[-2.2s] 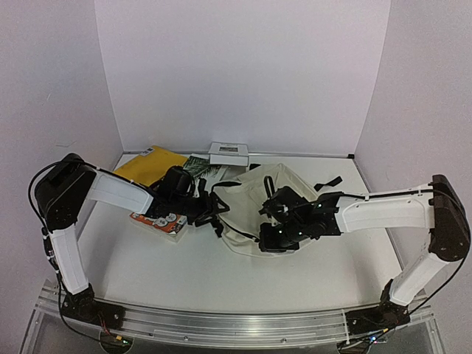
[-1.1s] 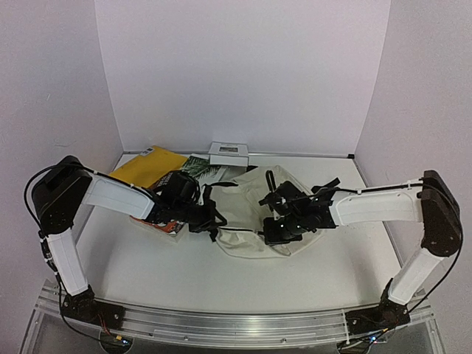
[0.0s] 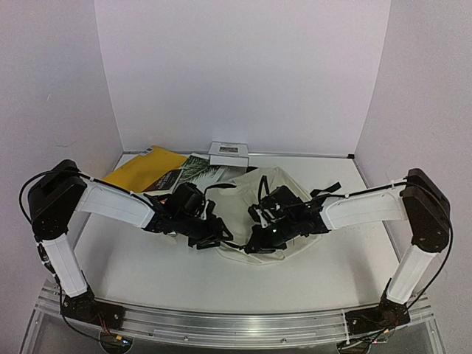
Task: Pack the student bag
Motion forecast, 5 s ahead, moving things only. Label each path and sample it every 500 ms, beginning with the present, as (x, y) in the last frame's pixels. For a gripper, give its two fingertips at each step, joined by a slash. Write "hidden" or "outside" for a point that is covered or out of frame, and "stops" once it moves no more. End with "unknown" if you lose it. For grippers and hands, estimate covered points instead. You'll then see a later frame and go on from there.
cream backpack: (263, 215) (264, 214) (259, 217) (252, 219) stops
robot's left gripper: (220, 243)/(232, 238) (225, 239)/(226, 239) (216, 239)/(217, 238) (203, 236)/(204, 236) (196, 237)/(197, 236) (172, 223)/(188, 216) (186, 224)/(196, 219) (191, 225)/(195, 223) (198, 212)/(199, 212) (218, 200)/(218, 200) (221, 201)/(225, 199)
robot's right gripper: (247, 251)/(247, 251) (253, 239)/(253, 239) (257, 248)/(257, 248) (256, 247)/(256, 247) (265, 255)/(265, 255) (261, 226)/(278, 226) (261, 221)/(277, 220) (261, 220)/(277, 219) (258, 218)/(273, 217) (217, 216)/(240, 212) (228, 213)/(229, 213)

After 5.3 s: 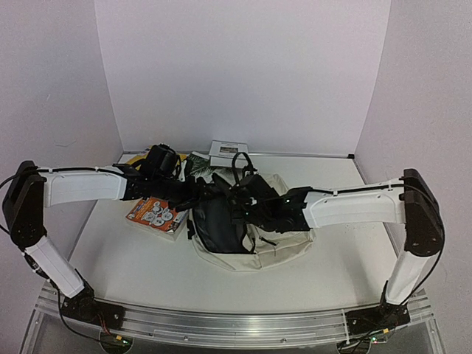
cream backpack: (250, 222) (257, 220) (259, 220) (263, 212) (262, 215) (260, 220) stops
robot's left gripper: (198, 204)/(215, 196) (188, 222)/(205, 215) (199, 220)/(208, 215) (202, 214)/(203, 214) (196, 215)/(197, 215) (196, 219)/(202, 215) (189, 189)/(205, 179) (189, 161)/(204, 146) (201, 168)/(213, 151) (209, 168)/(217, 151) (212, 166)/(217, 152)
robot's right gripper: (240, 205)/(241, 205) (282, 203)/(282, 203) (284, 209)/(284, 209) (294, 192)/(294, 192) (311, 207)/(311, 207) (292, 216)/(299, 221) (293, 196)/(312, 208) (299, 185)/(319, 198) (301, 184)/(321, 197) stops

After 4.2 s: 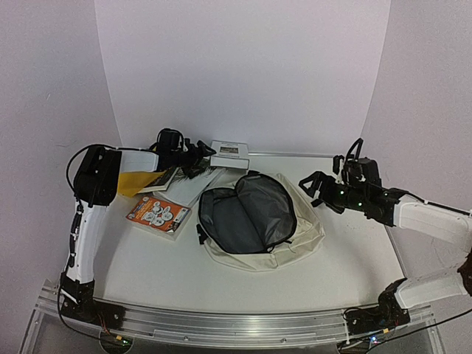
white Decorate book: (229, 154) (229, 154) (229, 154) (226, 147) (223, 146) (221, 168) (236, 192) (245, 195) (245, 180) (246, 165) (246, 158)
robot's left gripper: (203, 169)/(214, 152) (210, 168)/(217, 151) (213, 165)/(217, 154) (210, 166)/(213, 157) (202, 145)/(205, 136) (191, 165)/(195, 159) (202, 198)/(204, 195) (207, 195)/(207, 192) (211, 193)/(211, 186) (209, 181)/(210, 173) (215, 169)/(214, 162)
robot's right gripper: (301, 183)/(321, 196) (302, 182)/(323, 196) (304, 181)/(324, 195) (305, 182)/(325, 196) (308, 181)/(329, 194) (290, 157)/(311, 164) (273, 178)/(286, 183) (277, 196)/(279, 201) (276, 191)/(276, 195) (277, 166)/(278, 171) (277, 163)/(279, 168)

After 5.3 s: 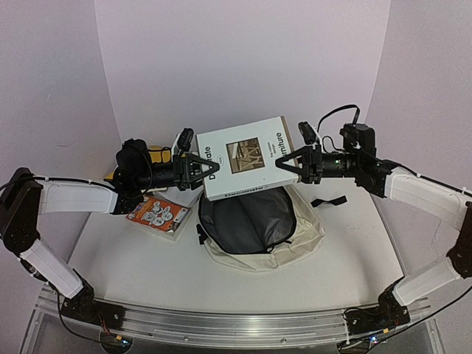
cream backpack: (260, 221) (260, 221) (260, 221) (260, 221) (262, 219) (265, 216) (268, 214) (268, 213) (268, 212) (264, 212) (256, 213)
white Decorate book: (246, 158) (246, 161) (210, 168) (202, 182) (212, 191) (225, 199) (238, 207) (253, 209) (267, 209) (266, 211) (251, 216)
robot's left gripper: (218, 172)/(219, 167) (217, 172)/(218, 167) (185, 179)/(188, 172) (177, 193)/(181, 185) (176, 203)/(180, 194) (187, 212)/(190, 204) (216, 216)/(219, 207) (228, 220)/(232, 211) (246, 220)/(251, 211) (228, 229)/(246, 217) (208, 228)/(234, 219)
robot's right gripper: (277, 164)/(279, 169) (276, 160)/(282, 170) (285, 176)/(302, 184) (287, 205)/(301, 209) (281, 201)/(284, 201) (279, 160)/(279, 160) (273, 161)/(273, 161) (268, 154)/(268, 154) (264, 154)/(265, 154) stops

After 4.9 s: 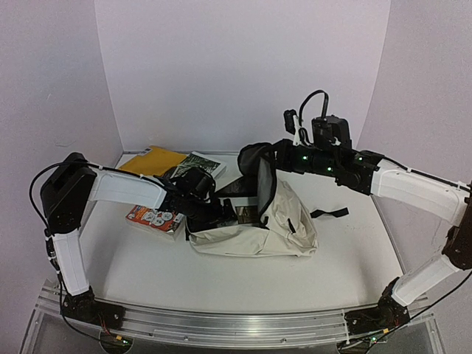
white Decorate book: (251, 216) (252, 216) (263, 215) (275, 213) (280, 212) stops
robot's left gripper: (211, 228)/(236, 219) (215, 224)/(234, 217) (232, 225)/(245, 219) (248, 215)/(258, 210) (239, 217)/(253, 211) (199, 195)/(218, 184) (153, 192)/(172, 175) (115, 194)/(126, 172) (112, 200)/(118, 184) (114, 191)/(119, 180) (117, 189)/(120, 182)
robot's right gripper: (261, 153)/(261, 153) (260, 154)/(260, 154) (256, 158)/(256, 158) (249, 157)/(250, 157) (256, 153)/(256, 154) (293, 175)/(293, 175) (300, 204)/(302, 205) (300, 187)/(318, 203) (305, 181)/(324, 196) (306, 180)/(325, 195) (308, 177)/(328, 193)

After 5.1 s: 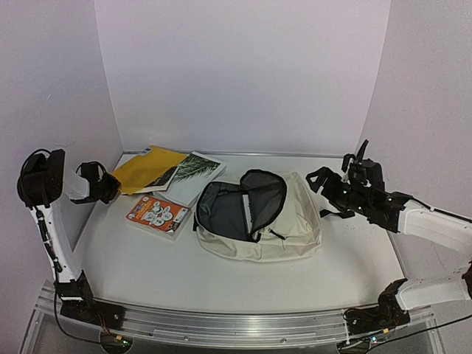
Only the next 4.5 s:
yellow folder: (143, 169) (134, 160) (133, 147) (175, 140) (201, 144) (219, 150) (226, 154) (231, 159) (227, 163) (226, 165)
robot's left gripper: (117, 187)/(119, 183) (110, 161)/(110, 160) (109, 140)/(109, 140) (139, 125)/(139, 124) (155, 125)/(155, 124) (173, 129)/(173, 129) (174, 138)/(174, 133) (177, 158)/(178, 150) (180, 162)/(180, 160) (167, 156)/(167, 156)
robot's right gripper: (308, 177)/(328, 193) (310, 176)/(330, 192) (311, 159)/(332, 174) (279, 153)/(296, 164) (264, 158)/(274, 169) (263, 162)/(267, 168) (272, 156)/(272, 156) (274, 156)/(274, 156) (271, 163)/(271, 163) (272, 155)/(277, 167)

